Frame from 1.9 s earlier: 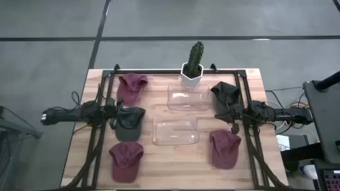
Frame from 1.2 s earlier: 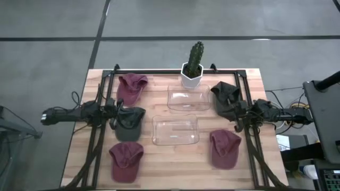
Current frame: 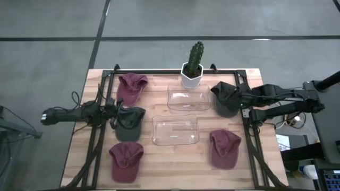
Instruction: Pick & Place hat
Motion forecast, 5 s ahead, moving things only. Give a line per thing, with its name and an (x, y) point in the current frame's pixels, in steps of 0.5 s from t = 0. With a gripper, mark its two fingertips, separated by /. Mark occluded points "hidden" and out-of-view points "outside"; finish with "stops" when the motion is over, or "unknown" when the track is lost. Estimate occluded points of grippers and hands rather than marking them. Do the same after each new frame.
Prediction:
black baseball cap: (226, 99) (226, 99) (226, 99) (226, 99) (226, 99) (226, 99) (226, 98) (225, 97) (232, 85) (231, 76) (215, 93)
robot's right gripper: (234, 100)/(236, 99) (234, 102)/(242, 102) (235, 97)/(243, 100) (237, 93)/(245, 97) (233, 90)/(241, 93) (233, 92)/(241, 95) (232, 94)/(235, 95) (236, 91)/(236, 91) (246, 76)/(246, 77) (238, 63)/(238, 63) (217, 75)/(217, 75)

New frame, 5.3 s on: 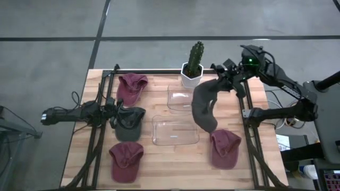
black baseball cap: (205, 104) (192, 98) (184, 100) (186, 98) stops
robot's left gripper: (134, 113)/(134, 113) (134, 113)/(134, 113) (134, 113)/(134, 113) (134, 113)/(134, 113) (134, 113)/(134, 113) (134, 113)/(134, 113) (134, 113)/(134, 113) (134, 113)/(134, 113) (133, 106)/(133, 106) (125, 99)/(125, 99) (137, 105)/(137, 105)
robot's right gripper: (210, 89)/(210, 89) (195, 84)/(195, 84) (185, 88)/(185, 88) (186, 85)/(186, 85) (186, 85)/(186, 85) (185, 86)/(186, 85) (186, 87)/(187, 83) (188, 99)/(188, 95) (201, 96)/(200, 92) (215, 96)/(214, 92) (221, 99)/(220, 95)

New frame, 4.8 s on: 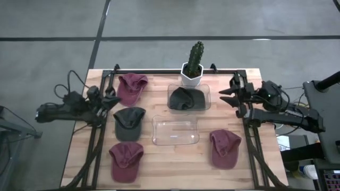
robot's left gripper: (127, 100)/(127, 100) (134, 117)/(134, 117) (122, 127)/(122, 127) (118, 122)/(118, 122) (118, 122)/(118, 122) (119, 121)/(119, 122) (114, 126)/(118, 127) (114, 125)/(118, 126) (113, 125)/(117, 127) (114, 126)/(118, 128) (117, 127)/(121, 128)

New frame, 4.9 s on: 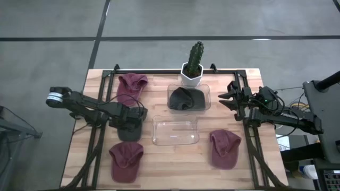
black baseball cap: (131, 124) (133, 124) (135, 125) (137, 126) (144, 116) (154, 99) (165, 82) (171, 72) (173, 67) (171, 64) (171, 64)
robot's left gripper: (117, 127)/(121, 128) (119, 127)/(123, 128) (120, 127)/(123, 128) (124, 128)/(125, 128) (121, 119)/(121, 119) (128, 98)/(128, 98) (149, 88)/(150, 88) (163, 81)/(164, 81) (161, 79)/(162, 79) (157, 76)/(157, 76) (158, 76)/(158, 76)
robot's right gripper: (219, 101)/(218, 97) (219, 100)/(218, 97) (219, 100)/(218, 97) (219, 100)/(218, 97) (219, 100)/(218, 97) (219, 100)/(218, 97) (214, 92)/(213, 88) (198, 87)/(200, 81) (190, 82)/(192, 75) stops

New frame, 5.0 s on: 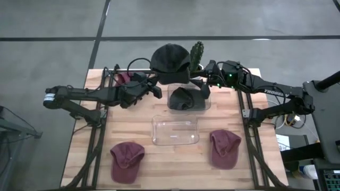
black baseball cap: (171, 64) (174, 66) (175, 69) (179, 80) (184, 92) (186, 94) (186, 95) (186, 97) stops
robot's left gripper: (158, 76)/(158, 76) (160, 77)/(160, 78) (162, 79)/(163, 80) (159, 83)/(160, 84) (145, 92)/(147, 93) (142, 93)/(144, 95) stops
robot's right gripper: (189, 80)/(191, 74) (183, 79)/(185, 73) (184, 76)/(184, 76) (190, 79)/(190, 79) (197, 88)/(197, 88) (196, 88)/(196, 88) (194, 88)/(194, 88) (193, 91)/(193, 91) (194, 94)/(194, 91) (196, 92)/(195, 89) (188, 92)/(187, 89)

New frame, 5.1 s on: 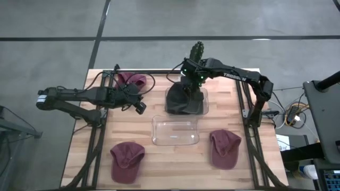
robot's right gripper: (188, 93)/(187, 89) (183, 97)/(182, 95) (179, 110)/(178, 107) (182, 112)/(181, 111) (187, 111)/(186, 109) (207, 119)/(208, 117) (227, 136)/(228, 135) (236, 148)/(238, 147) (238, 152)/(246, 151) (233, 153)/(241, 152) (228, 154)/(232, 154)

